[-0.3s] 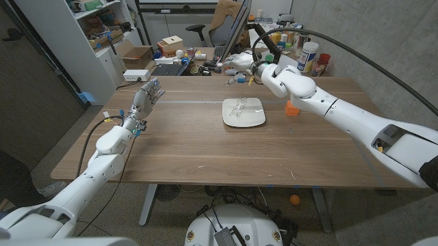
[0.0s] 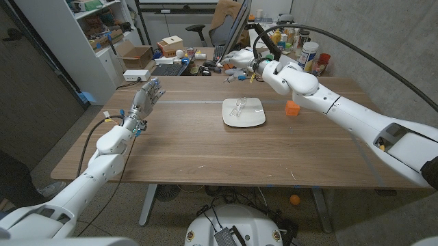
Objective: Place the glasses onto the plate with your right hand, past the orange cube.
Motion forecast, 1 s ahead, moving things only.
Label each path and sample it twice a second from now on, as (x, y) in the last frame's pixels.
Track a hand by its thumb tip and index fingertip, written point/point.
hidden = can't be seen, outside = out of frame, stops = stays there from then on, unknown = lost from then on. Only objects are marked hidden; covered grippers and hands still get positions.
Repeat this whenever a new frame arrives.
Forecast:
right robot hand: (224, 81)/(218, 65) (222, 76)/(218, 63) (219, 71)/(216, 59)

